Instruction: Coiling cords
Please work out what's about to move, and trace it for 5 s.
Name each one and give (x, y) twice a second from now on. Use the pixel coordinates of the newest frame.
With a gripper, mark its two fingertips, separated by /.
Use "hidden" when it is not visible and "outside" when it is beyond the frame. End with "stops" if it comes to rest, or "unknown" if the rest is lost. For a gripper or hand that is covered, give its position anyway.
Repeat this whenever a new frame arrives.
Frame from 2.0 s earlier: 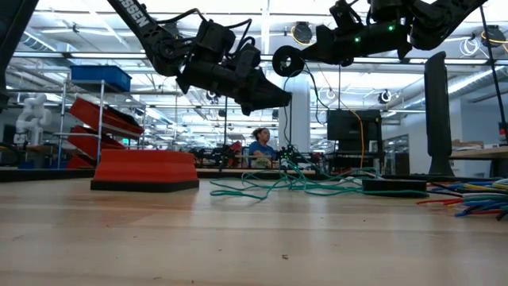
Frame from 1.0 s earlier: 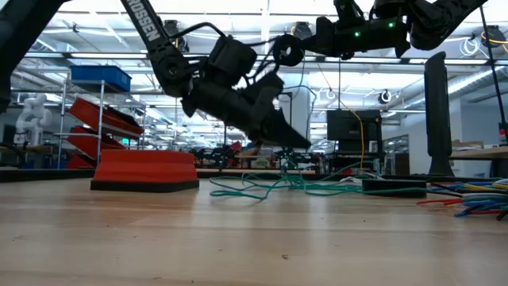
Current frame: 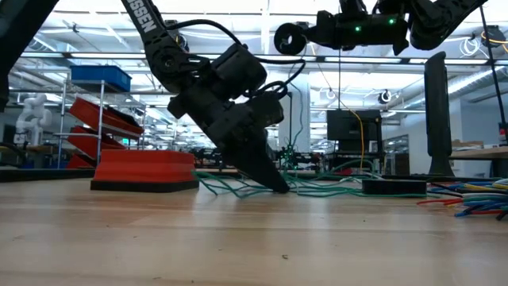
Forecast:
black spool: (290, 39) (293, 35) (298, 30) (298, 29) (297, 28) (297, 26) (296, 22) (295, 20) (295, 19) (294, 32) (298, 56)
robot's left gripper: (270, 217)/(270, 217) (254, 200)/(244, 179) (244, 157)/(239, 122) (254, 121)/(253, 100) (295, 75)/(300, 67) (300, 62)/(300, 52) (311, 75)/(310, 68) (309, 72)/(308, 68) (305, 74)/(305, 74) (290, 91)/(290, 91) (283, 84)/(283, 84)
robot's right gripper: (300, 34)/(300, 34) (304, 28)/(304, 28) (308, 25)/(308, 25) (308, 25)/(308, 25) (307, 23)/(307, 23) (306, 22)/(306, 22) (306, 16)/(306, 16) (305, 16)/(305, 16) (305, 15)/(305, 15) (304, 22)/(304, 22) (306, 54)/(306, 54)

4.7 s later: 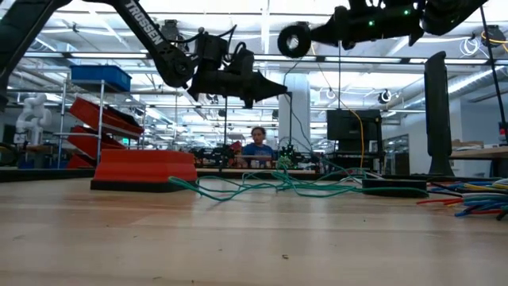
black spool: (294, 41) (300, 66) (305, 82) (312, 91) (311, 96) (303, 87) (302, 84) (302, 82) (298, 77) (295, 73) (293, 70)
robot's left gripper: (287, 89)/(287, 89) (281, 86)/(281, 86) (273, 93)/(273, 93) (276, 90)/(276, 90) (289, 70)/(289, 70) (298, 78)/(298, 78) (305, 61)/(305, 61) (308, 64)/(308, 64) (309, 68)/(309, 68) (311, 85)/(311, 85) (305, 96)/(308, 95)
robot's right gripper: (303, 35)/(303, 35) (308, 62)/(308, 62) (313, 74)/(313, 74) (318, 82)/(318, 82) (320, 90)/(320, 90) (313, 81)/(313, 81) (313, 79)/(313, 79) (312, 77)/(312, 77) (307, 71)/(307, 71) (305, 68)/(305, 68) (303, 66)/(303, 66)

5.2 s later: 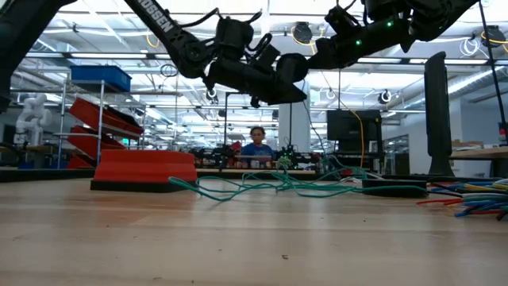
black spool: (292, 68) (287, 54) (286, 47) (285, 44) (285, 41) (285, 41) (285, 41) (284, 41) (284, 42) (285, 48) (286, 56)
robot's left gripper: (303, 98)/(306, 97) (293, 96)/(296, 95) (291, 93)/(293, 91) (300, 104)/(301, 100) (309, 113)/(312, 105) (315, 105)/(314, 96) (321, 104)/(321, 95) (324, 105)/(324, 100) (320, 114)/(320, 111) (311, 121)/(311, 121) (291, 120)/(291, 120)
robot's right gripper: (303, 66)/(303, 66) (299, 56)/(299, 56) (296, 48)/(296, 48) (296, 44)/(296, 44) (295, 43)/(295, 43) (295, 44)/(295, 44) (295, 43)/(295, 43) (295, 43)/(295, 43) (295, 43)/(295, 43) (295, 47)/(295, 47) (297, 57)/(297, 57)

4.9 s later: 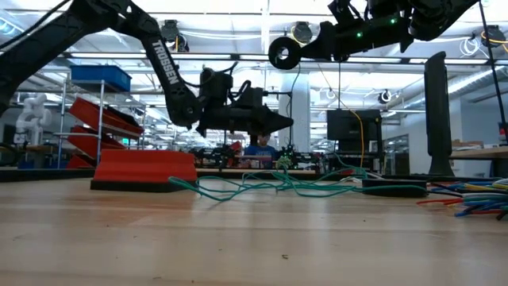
black spool: (285, 53) (289, 68) (292, 79) (298, 89) (298, 98) (295, 102) (287, 94) (282, 89) (278, 83) (277, 78) (275, 73)
robot's left gripper: (293, 122)/(293, 122) (276, 113)/(276, 113) (261, 99)/(261, 99) (267, 92)/(267, 92) (269, 86)/(269, 86) (278, 83)/(278, 83) (285, 80)/(285, 80) (295, 97)/(295, 97) (291, 101)/(292, 100) (287, 109)/(288, 108) (280, 114)/(283, 112)
robot's right gripper: (296, 54)/(296, 54) (300, 67)/(300, 67) (302, 77)/(302, 77) (312, 86)/(312, 86) (307, 92)/(307, 92) (304, 97)/(304, 97) (296, 88)/(296, 88) (290, 84)/(290, 84) (288, 83)/(288, 83) (287, 77)/(287, 77) (286, 73)/(286, 73)

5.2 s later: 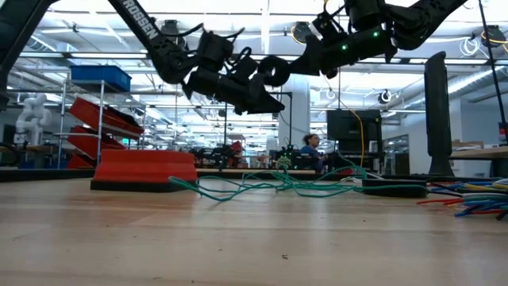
black spool: (274, 71) (272, 48) (271, 33) (271, 34) (271, 36) (271, 37) (271, 37) (271, 37) (271, 38) (271, 42) (275, 58)
robot's left gripper: (280, 110)/(283, 108) (272, 96)/(275, 94) (280, 90)/(283, 87) (277, 118)/(279, 117) (283, 115)/(282, 114) (285, 116)/(285, 112) (288, 113)/(289, 108) (288, 114)/(291, 110) (290, 110)/(291, 108) (290, 106)/(291, 104) (264, 127)/(264, 127)
robot's right gripper: (284, 69)/(284, 69) (283, 50)/(283, 50) (282, 37)/(282, 37) (282, 39)/(282, 39) (282, 40)/(282, 40) (282, 40)/(282, 40) (282, 40)/(282, 40) (281, 40)/(281, 40) (281, 41)/(281, 41) stops

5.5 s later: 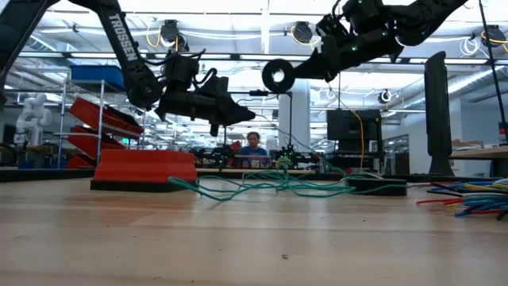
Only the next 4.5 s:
black spool: (279, 75) (283, 90) (288, 115) (287, 118) (289, 122) (286, 113) (285, 111) (281, 108) (274, 102) (267, 94)
flat black box: (377, 187) (366, 186) stops
robot's left gripper: (255, 117)/(255, 117) (251, 121)/(251, 121) (251, 122)/(251, 122) (252, 122)/(252, 122) (257, 119)/(257, 119) (264, 115)/(264, 115) (284, 89)/(284, 89) (289, 99)/(289, 99) (286, 115)/(286, 115) (283, 122)/(283, 122)
robot's right gripper: (288, 74)/(288, 74) (293, 86)/(293, 86) (296, 108)/(296, 108) (294, 110)/(294, 110) (295, 113)/(295, 113) (292, 104)/(292, 104) (293, 104)/(293, 104) (289, 99)/(289, 99) (282, 96)/(282, 96) (272, 86)/(272, 86)

